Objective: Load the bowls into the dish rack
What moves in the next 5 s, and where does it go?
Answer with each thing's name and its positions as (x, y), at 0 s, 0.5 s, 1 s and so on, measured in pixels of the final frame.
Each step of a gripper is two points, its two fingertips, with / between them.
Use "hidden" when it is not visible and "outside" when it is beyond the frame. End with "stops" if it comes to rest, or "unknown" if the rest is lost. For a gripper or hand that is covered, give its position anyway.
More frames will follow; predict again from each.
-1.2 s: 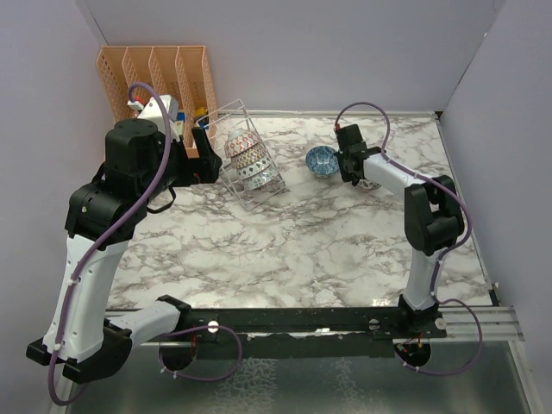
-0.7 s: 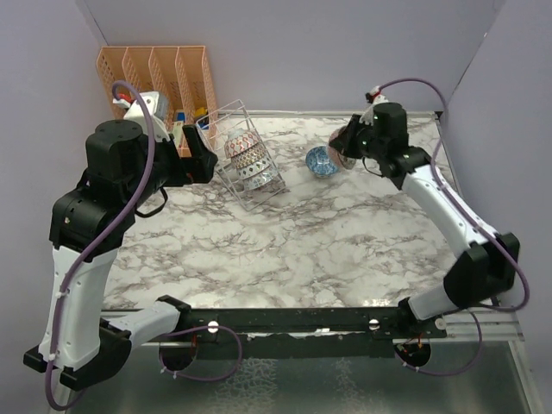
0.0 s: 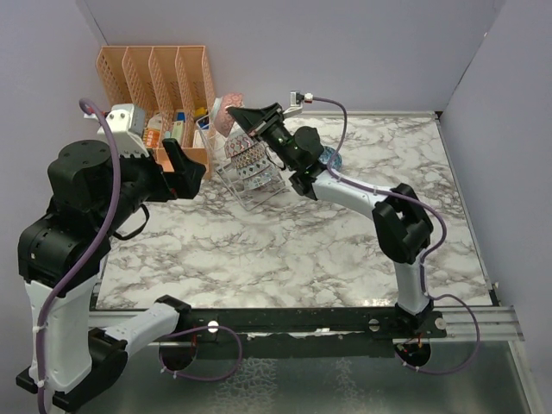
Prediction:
pink patterned bowl: (227, 114) (229, 117) (231, 122) (235, 132) stops
robot's left gripper: (165, 165)/(204, 166) (163, 172)/(202, 173) (162, 174)/(201, 176) (162, 176)/(201, 178) (162, 176)/(201, 178) (162, 175)/(201, 177) (162, 171)/(201, 172) (168, 166)/(207, 166) (174, 163)/(212, 162) stops
robot's right gripper: (231, 108)/(232, 108) (232, 110)/(232, 110) (233, 119)/(233, 120) (236, 128)/(236, 130) (239, 131)/(239, 136) (245, 137)/(246, 144) (270, 137)/(283, 149) (293, 144)/(317, 144) (305, 166)/(324, 162) (309, 171)/(319, 169) (313, 167)/(315, 167)

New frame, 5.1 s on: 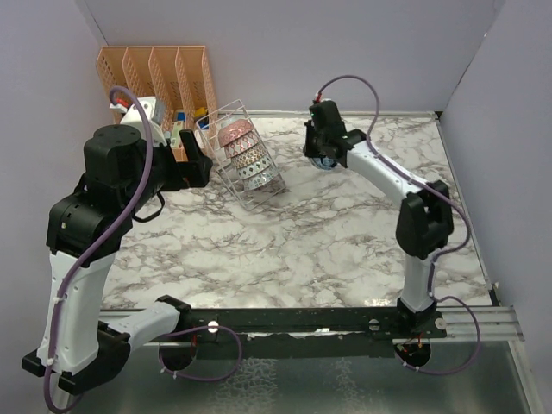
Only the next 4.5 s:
blue and white patterned bowl: (323, 155) (264, 90) (228, 101) (220, 112) (221, 117) (223, 119) stops
robot's left gripper: (171, 162)/(210, 161) (163, 159)/(203, 159) (160, 162)/(200, 163) (156, 168)/(197, 169) (154, 170)/(195, 170) (153, 170)/(194, 170) (154, 170)/(195, 171) (156, 170)/(197, 170) (160, 169)/(200, 168) (177, 179)/(214, 172)
robot's right gripper: (306, 151)/(308, 151) (260, 82)/(261, 83) (220, 94)/(220, 95) (220, 102)/(220, 103) (221, 108)/(221, 109) (227, 107)/(227, 110) (230, 109)/(229, 115) (238, 114)/(238, 121) (246, 119)/(245, 127) (262, 121)/(266, 131)

